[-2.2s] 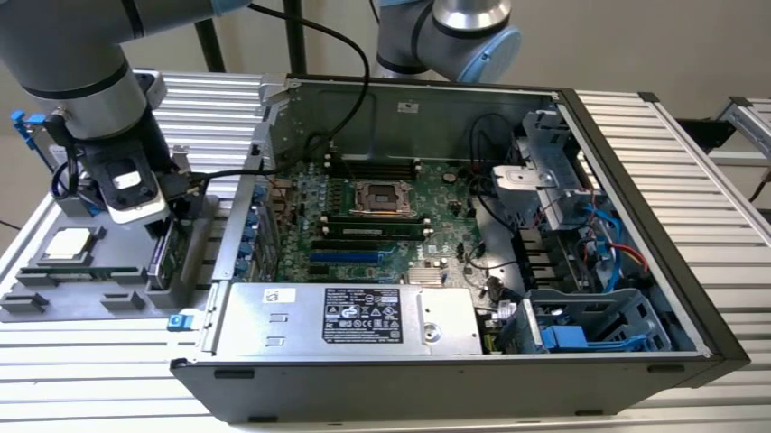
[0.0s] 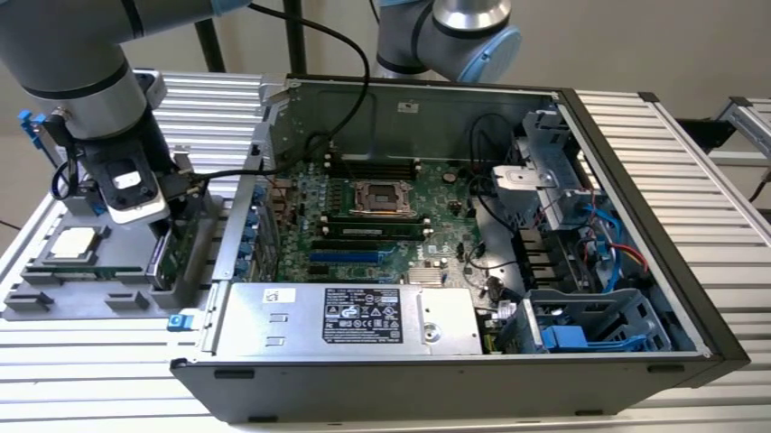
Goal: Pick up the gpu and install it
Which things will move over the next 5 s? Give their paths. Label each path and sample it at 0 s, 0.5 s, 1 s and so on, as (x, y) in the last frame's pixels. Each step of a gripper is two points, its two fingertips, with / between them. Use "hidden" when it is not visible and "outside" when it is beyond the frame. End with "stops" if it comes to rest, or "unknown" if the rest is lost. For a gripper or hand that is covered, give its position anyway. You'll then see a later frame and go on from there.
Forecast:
green graphics card: (176, 244) (175, 243) (174, 241) (173, 239) (172, 236) (171, 232) (169, 229) (168, 226) (167, 224) stops
gripper: (176, 234)/(176, 234) (175, 233)/(175, 233) (175, 232)/(175, 232) (174, 230)/(174, 230) (172, 227)/(172, 227) (170, 223)/(170, 223) (169, 221)/(169, 221) (168, 219)/(168, 219) (167, 217)/(167, 217) stops

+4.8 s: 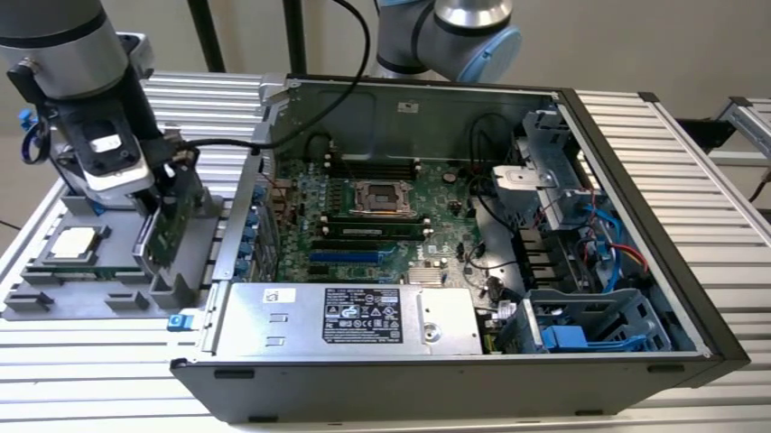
green graphics card: (166, 220) (165, 217) (163, 214) (162, 210) (160, 207) (159, 203) (157, 199) (156, 196) (155, 193) stops
gripper: (165, 213)/(165, 213) (164, 210)/(164, 210) (162, 207)/(162, 207) (161, 204)/(161, 204) (159, 200)/(159, 200) (157, 197)/(157, 197) (156, 194)/(156, 194) (154, 191)/(154, 191) (153, 189)/(153, 189) (152, 186)/(152, 186) (150, 183)/(150, 183)

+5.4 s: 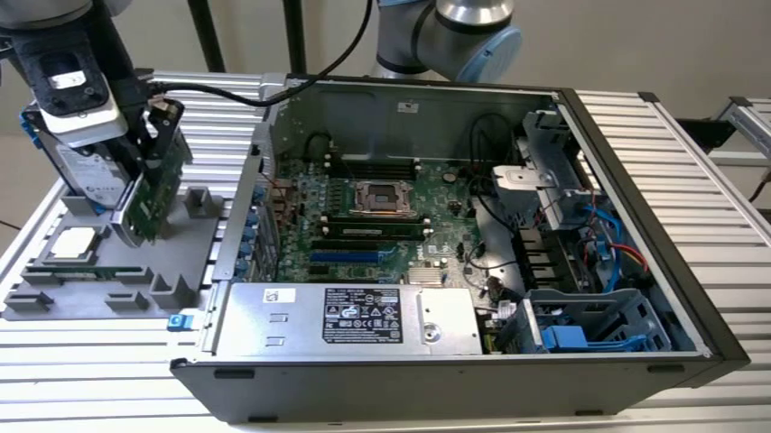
green graphics card: (152, 186) (150, 183) (149, 180) (148, 179) (148, 178) (148, 178) (147, 176) (145, 173) (144, 169) (142, 165) (140, 161)
gripper: (149, 181)/(149, 181) (148, 178)/(148, 178) (146, 175)/(146, 175) (146, 174)/(146, 174) (145, 173)/(145, 173) (145, 173)/(145, 173) (145, 172)/(145, 172) (143, 169)/(143, 169) (141, 165)/(141, 165) (139, 160)/(139, 160) (137, 157)/(137, 157)

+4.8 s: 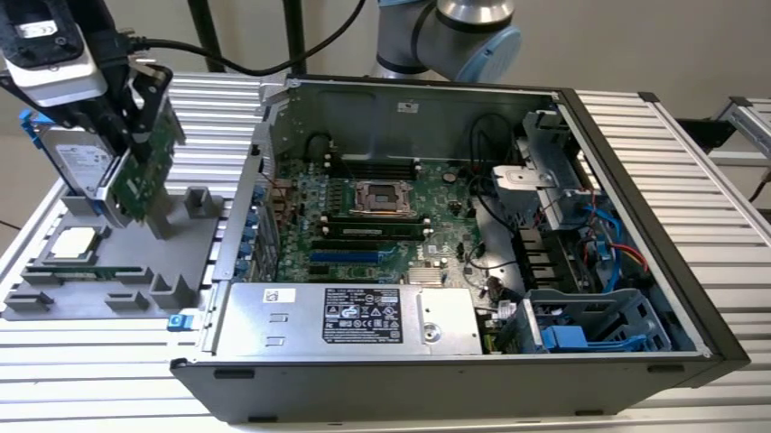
green graphics card: (141, 162) (139, 159) (138, 156) (136, 152) (135, 149) (134, 147) (133, 146) (133, 146) (131, 142) (128, 137) (125, 132)
gripper: (138, 158)/(138, 158) (136, 155)/(136, 155) (134, 151)/(134, 151) (132, 148)/(132, 148) (131, 145)/(131, 145) (130, 143)/(130, 143) (129, 142)/(129, 142) (129, 142)/(129, 142) (128, 139)/(128, 139) (125, 134)/(125, 134) (122, 128)/(122, 128)

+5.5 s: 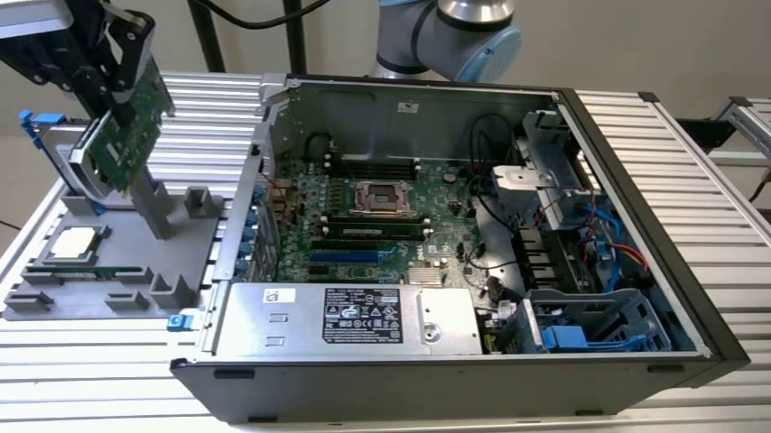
green graphics card: (123, 127) (121, 124) (118, 119) (116, 114) (115, 112) (115, 110) (114, 108) (117, 108) (120, 109) (124, 109) (128, 110)
gripper: (119, 123)/(119, 123) (117, 118)/(117, 118) (115, 113)/(115, 113) (113, 109)/(113, 109) (111, 105)/(111, 105) (110, 103)/(110, 103) (111, 103)/(111, 103) (113, 103)/(113, 103) (117, 103)/(117, 103) (121, 103)/(121, 103) (125, 103)/(125, 103)

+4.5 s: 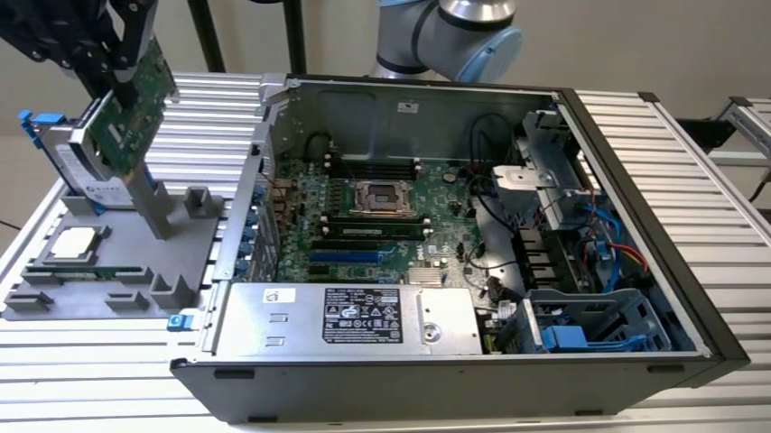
green graphics card: (124, 109) (128, 110) (131, 111) (134, 112) (138, 112) (140, 113) (143, 114) (145, 115) (147, 116) stops
gripper: (121, 103)/(121, 103) (125, 103)/(125, 103) (128, 103)/(128, 103) (132, 103)/(132, 103) (135, 104)/(135, 104) (138, 104)/(138, 104) (141, 104)/(141, 104) (144, 104)/(144, 104) (147, 104)/(147, 104) stops

